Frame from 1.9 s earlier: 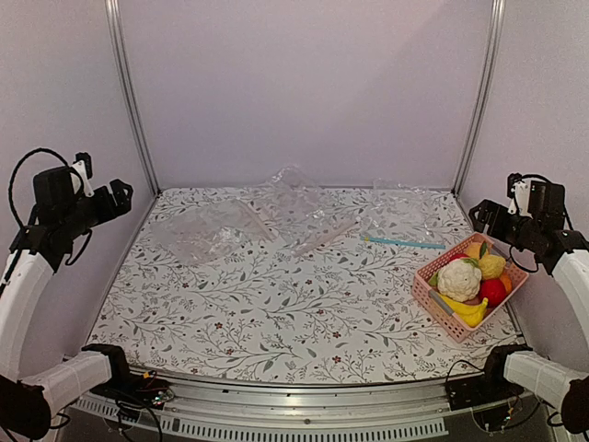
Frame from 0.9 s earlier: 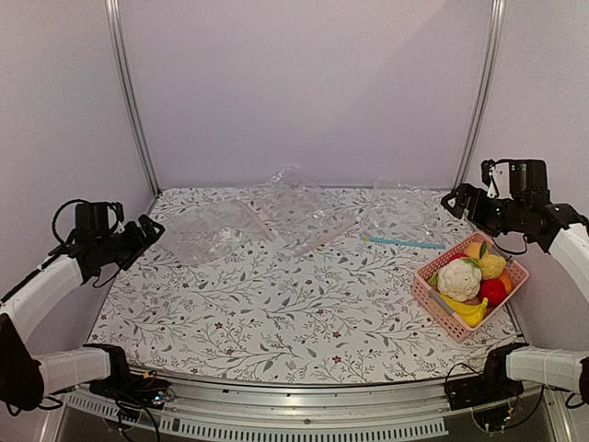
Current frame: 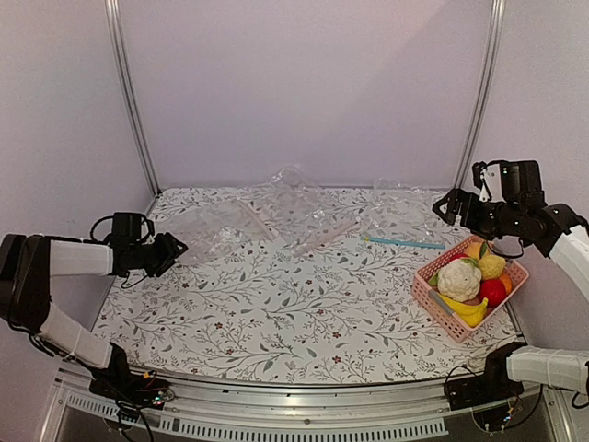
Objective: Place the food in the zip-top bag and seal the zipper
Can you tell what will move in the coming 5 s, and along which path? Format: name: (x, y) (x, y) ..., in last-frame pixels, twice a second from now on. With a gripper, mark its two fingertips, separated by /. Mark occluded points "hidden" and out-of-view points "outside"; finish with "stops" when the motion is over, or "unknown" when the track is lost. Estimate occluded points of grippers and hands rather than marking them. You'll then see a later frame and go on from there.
clear zip-top bag with pink zipper: (212, 231) (209, 226) (231, 215) (274, 242) (283, 292) (284, 299) (284, 299) (284, 299) (278, 288) (272, 256) (260, 219)
robot's left gripper: (175, 260)/(187, 247) (180, 244)/(180, 244) (187, 200)/(187, 200) (226, 215)/(226, 215) (230, 286)/(236, 285) (200, 251)/(226, 252) (220, 258)/(249, 256) (234, 263)/(250, 258) (242, 238)/(242, 238) (234, 202)/(234, 202) (220, 171)/(220, 171)
robot's right gripper: (434, 207)/(461, 220) (444, 213)/(473, 226) (420, 211)/(446, 223) (397, 214)/(423, 224) (397, 224)/(428, 230) (383, 238)/(414, 242) (374, 242)/(406, 248) (377, 243)/(409, 250) (401, 240)/(433, 253) (389, 233)/(414, 245) (364, 223)/(378, 230)

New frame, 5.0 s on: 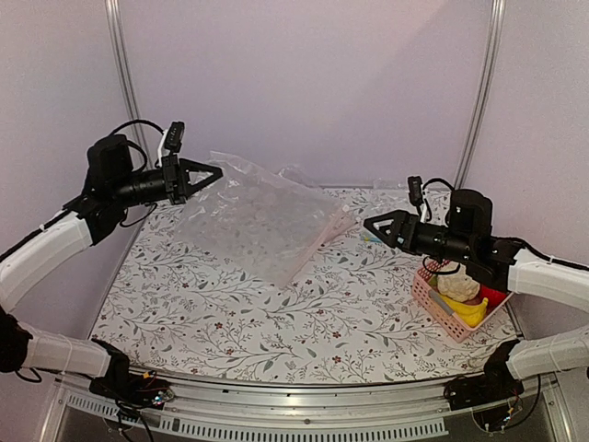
clear zip-top bag with pink zipper: (260, 219) (259, 215) (255, 213) (257, 215) (297, 230) (310, 252) (293, 269) (280, 279) (278, 280) (274, 280) (264, 278)
robot's left gripper: (220, 172)/(220, 172) (211, 166)/(211, 166) (203, 162)/(203, 162) (202, 162)/(202, 162) (165, 195)/(191, 188) (227, 194)/(246, 210) (271, 192)/(272, 216) (297, 211)/(294, 230) (301, 218)/(297, 229) (296, 229)/(293, 237) (295, 232)/(295, 232)
robot's right gripper: (365, 224)/(379, 230) (354, 218)/(364, 222) (352, 208)/(357, 210) (355, 203)/(355, 203) (350, 205)/(351, 205) (318, 227)/(319, 227) (312, 228)/(313, 227) (304, 239)/(305, 238) stops

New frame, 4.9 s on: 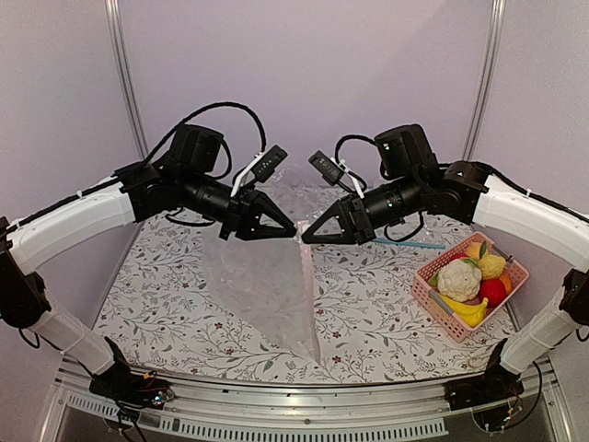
clear zip-top bag with pink zipper: (264, 278) (266, 276) (267, 274) (264, 272) (265, 273) (263, 272) (259, 268) (257, 263) (257, 259) (254, 257) (245, 248)
robot's left gripper: (295, 232)/(295, 233) (294, 228)/(294, 228) (291, 221)/(291, 221) (290, 220)/(290, 220) (289, 220)/(289, 220) (288, 219)/(288, 219) (286, 215)/(286, 215) (278, 203)/(278, 203) (268, 193)/(268, 193) (259, 190)/(259, 190) (244, 176)/(244, 176)
robot's right gripper: (304, 240)/(305, 239) (303, 242)/(308, 236) (304, 218)/(311, 215) (298, 222)/(301, 221) (298, 222)/(300, 222) (299, 223)/(300, 223) (297, 225)/(297, 225) (296, 232)/(297, 232) (295, 235)/(296, 235) (294, 234)/(295, 234) (294, 249)/(296, 249)

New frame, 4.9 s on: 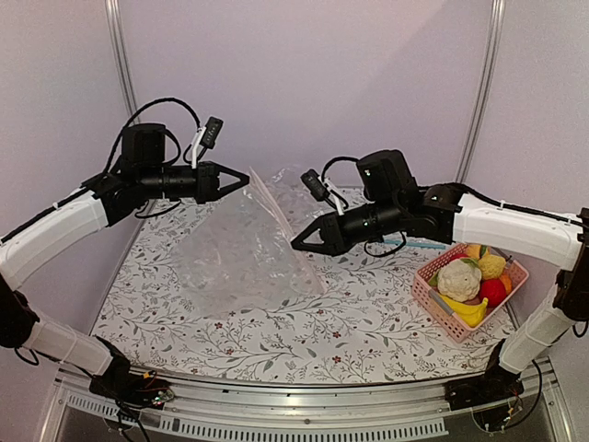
clear zip-top bag with pink zipper: (246, 249) (238, 244) (231, 240) (228, 237) (234, 240) (238, 246) (239, 249) (240, 249) (241, 250) (244, 249) (254, 243)
robot's left gripper: (247, 178)/(247, 178) (233, 170)/(233, 170) (225, 165)/(225, 165) (229, 169)/(229, 169) (256, 202)/(256, 202) (256, 206)/(256, 206) (258, 208)/(258, 208) (258, 208)/(258, 208) (258, 207)/(258, 207) (251, 198)/(259, 207) (214, 176)/(235, 182)
robot's right gripper: (294, 246)/(295, 246) (295, 258)/(296, 257) (296, 261)/(297, 261) (290, 267)/(301, 261) (297, 227)/(314, 218) (281, 234)/(294, 227) (278, 232)/(289, 227) (278, 230)/(286, 226) (271, 239)/(275, 237) (274, 239)/(274, 239) (296, 228)/(296, 228)

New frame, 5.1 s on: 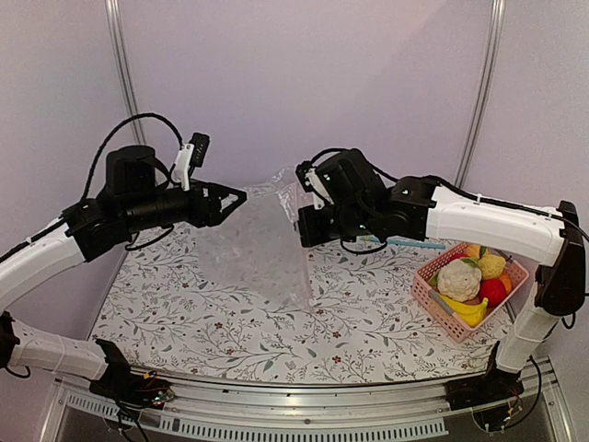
clear zip-top bag with pink zipper: (256, 242) (256, 242) (256, 241) (256, 241) (258, 241) (258, 241) (261, 239) (264, 238) (267, 234) (264, 228) (258, 220)
robot's left gripper: (228, 192)/(245, 196) (267, 219)/(278, 219) (283, 231)/(292, 231) (283, 236)/(295, 237) (288, 242)/(301, 244) (288, 241)/(298, 244) (281, 239)/(291, 241) (284, 243)/(292, 244) (283, 242)/(283, 242) (254, 219)/(254, 219) (262, 217)/(262, 217)
robot's right gripper: (296, 227)/(296, 227) (290, 227)/(290, 227) (287, 226)/(287, 226) (287, 227)/(287, 227) (288, 226)/(288, 226) (287, 226)/(287, 226) (289, 225)/(289, 225) (290, 224)/(290, 224) (295, 224)/(295, 224) (312, 230)/(312, 230) (300, 236)/(319, 235)

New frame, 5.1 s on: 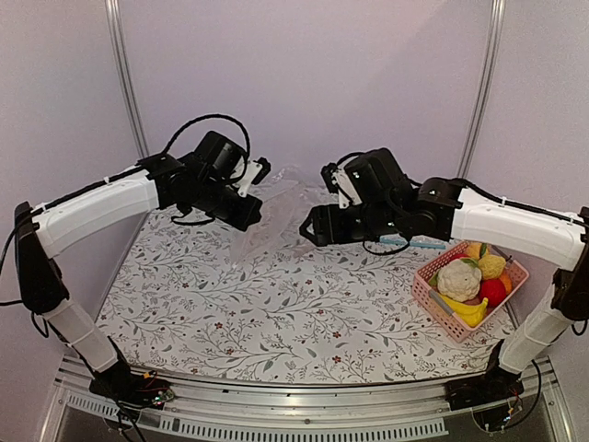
clear zip-top bag with pink zipper: (257, 217) (243, 215) (243, 216) (244, 217) (244, 217) (244, 217) (246, 218) (250, 220) (258, 224) (263, 227) (264, 228)
white cauliflower with green leaves: (458, 279) (458, 279) (458, 279) (457, 280) (455, 277) (455, 276) (460, 260) (437, 233) (369, 205) (291, 204) (279, 215)
yellow lemon: (491, 266) (491, 266) (491, 266) hidden hidden hidden hidden (481, 275) stops
yellow bananas: (464, 308) (464, 308) (464, 308) (464, 308) (463, 305) (463, 305) (457, 302) (453, 299) stops
robot's left gripper: (258, 218)/(258, 218) (241, 218)/(241, 218) (243, 219)/(243, 219) (244, 220)/(244, 220) (245, 220)/(245, 220) (245, 220)/(245, 220) (246, 220)/(246, 220) (254, 221)/(254, 221) (264, 228)/(264, 228) (269, 232)/(269, 232) (271, 230)/(271, 230)
robot's right gripper: (302, 230)/(328, 229) (381, 215)/(416, 220) (463, 247)/(496, 263) (452, 267)/(482, 281) (446, 266)/(473, 279) (454, 269)/(466, 275) (465, 258)/(478, 264) (456, 216)/(469, 222) (373, 197)/(385, 199) (292, 197)/(302, 195) (284, 213)/(294, 211)

